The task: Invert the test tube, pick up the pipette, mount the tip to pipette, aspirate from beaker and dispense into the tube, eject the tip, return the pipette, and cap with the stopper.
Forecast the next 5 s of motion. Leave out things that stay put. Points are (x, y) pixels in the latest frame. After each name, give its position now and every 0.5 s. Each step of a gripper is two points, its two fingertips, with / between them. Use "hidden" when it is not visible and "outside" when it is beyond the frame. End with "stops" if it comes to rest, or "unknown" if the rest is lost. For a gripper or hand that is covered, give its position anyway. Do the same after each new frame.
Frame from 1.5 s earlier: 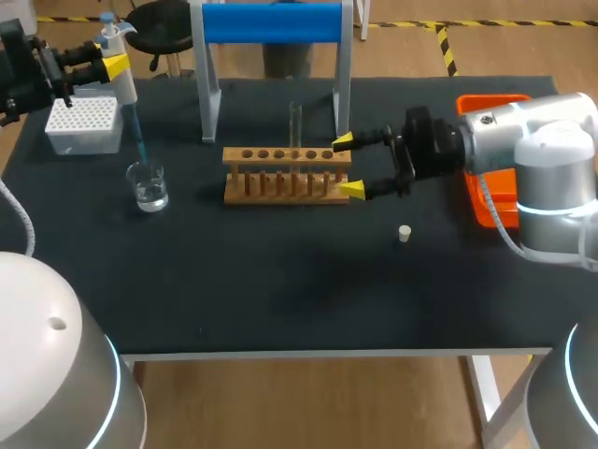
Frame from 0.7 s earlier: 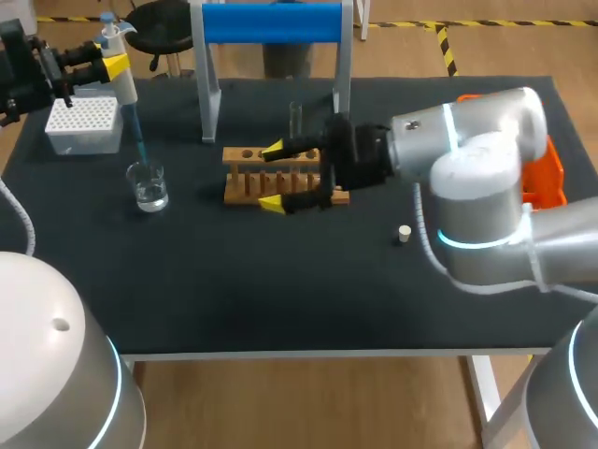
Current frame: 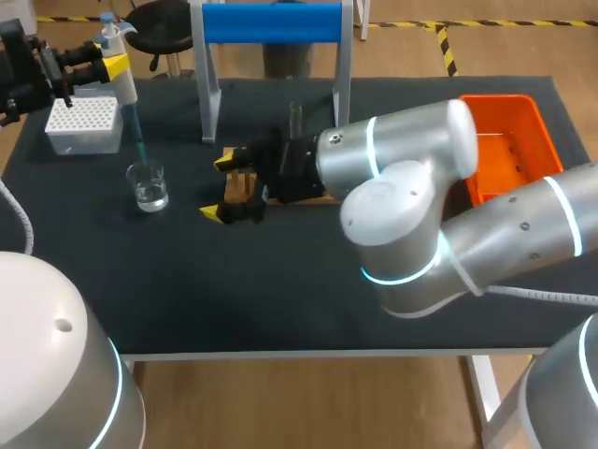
white pipette with blue tip: (123, 84) (123, 84) (123, 84) (123, 84) (123, 84) (123, 84) (124, 91) (125, 99) (127, 106) (128, 114) (130, 120)
robot's left gripper: (122, 47)/(126, 55) (122, 47)/(126, 55) (122, 47)/(126, 55) (122, 47)/(126, 55) (122, 47)/(126, 55) (122, 47)/(126, 55) (124, 53)/(128, 62) (123, 63)/(128, 71) (126, 70)/(130, 78) (127, 80)/(132, 88) (128, 86)/(133, 94)
robot's right gripper: (202, 211)/(214, 170) (185, 204)/(203, 167) (178, 203)/(198, 168) (179, 206)/(200, 170) (176, 208)/(199, 172) stops

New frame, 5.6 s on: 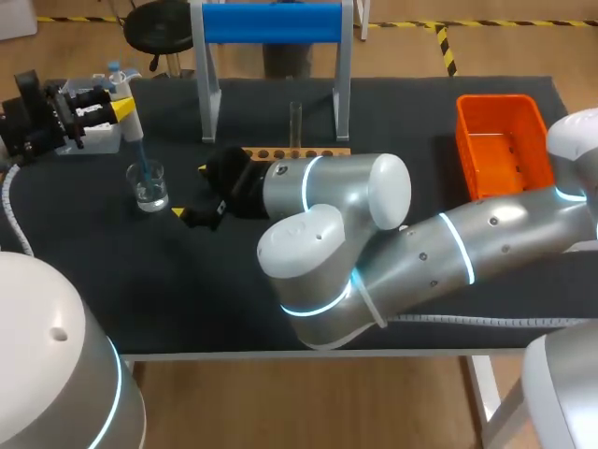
robot's right gripper: (174, 211)/(197, 175) (174, 211)/(197, 175) (173, 211)/(196, 175) (173, 211)/(196, 175) (173, 211)/(196, 175) (174, 211)/(197, 175) (174, 211)/(197, 175) (171, 213)/(194, 176) (172, 191)/(194, 152) (181, 152)/(203, 113) (183, 123)/(199, 81)

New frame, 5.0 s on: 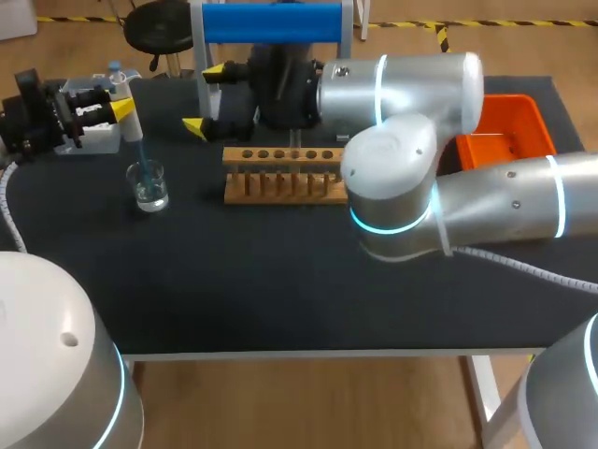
robot's right gripper: (183, 123)/(199, 81) (176, 93)/(183, 54) (160, 60)/(158, 50) (139, 38)/(139, 38) (120, 36)/(120, 36) (106, 37)/(106, 37) (93, 43)/(93, 43) (89, 53)/(89, 52) (87, 56)/(87, 56) (91, 61)/(91, 60) (95, 69)/(95, 69)

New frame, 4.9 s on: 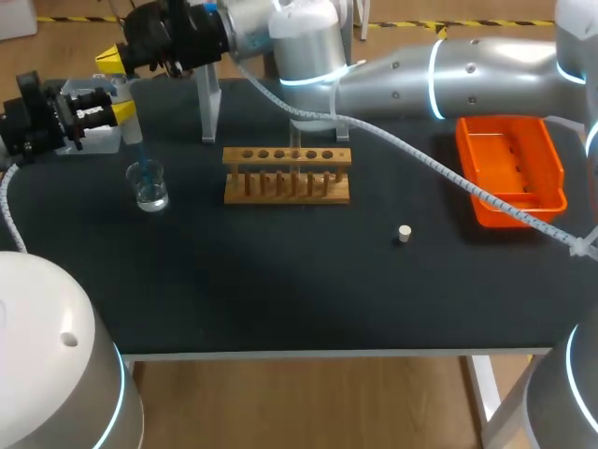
robot's right gripper: (94, 66)/(94, 66) (98, 77)/(98, 77) (95, 63)/(95, 61) (132, 57)/(124, 30) (210, 73)/(199, 36) (283, 94)/(276, 58) (310, 116)/(301, 82) (309, 133)/(300, 100) (296, 142)/(291, 110) (277, 142)/(275, 109) (273, 144)/(273, 110)

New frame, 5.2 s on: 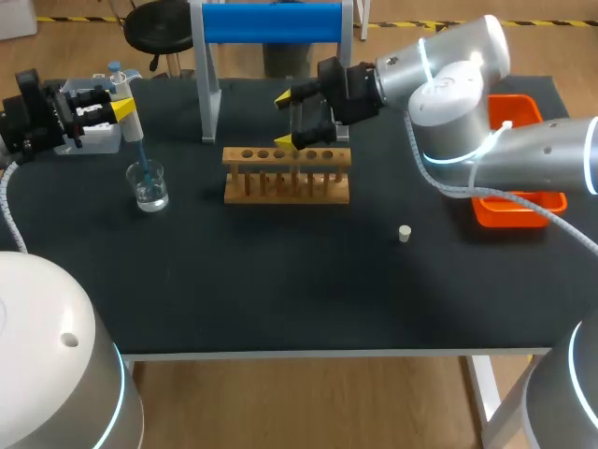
white pipette with blue tip: (129, 124) (129, 124) (129, 124) (128, 121) (131, 91) (157, 54) (212, 18) (270, 2) (286, 0) stops
robot's left gripper: (128, 91)/(132, 99) (128, 91)/(132, 99) (128, 91)/(132, 99) (128, 88)/(132, 96) (131, 56)/(135, 66) (155, 11)/(159, 22) outside outside outside outside outside

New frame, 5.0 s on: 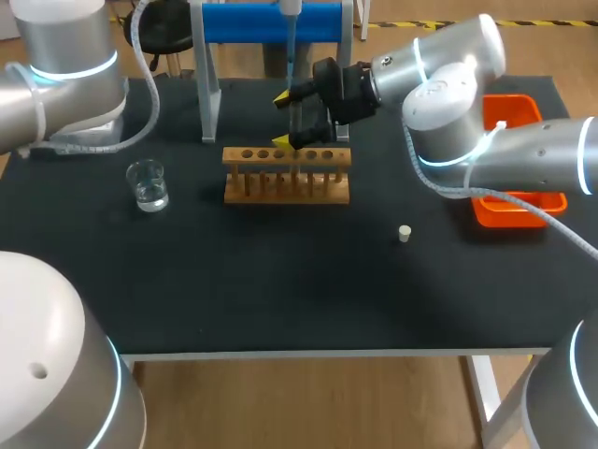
white pipette with blue tip: (291, 0) (293, 5) (295, 6) (295, 7) (295, 9) (295, 15) (295, 19) (292, 18) (292, 15) (295, 14) (300, 17)

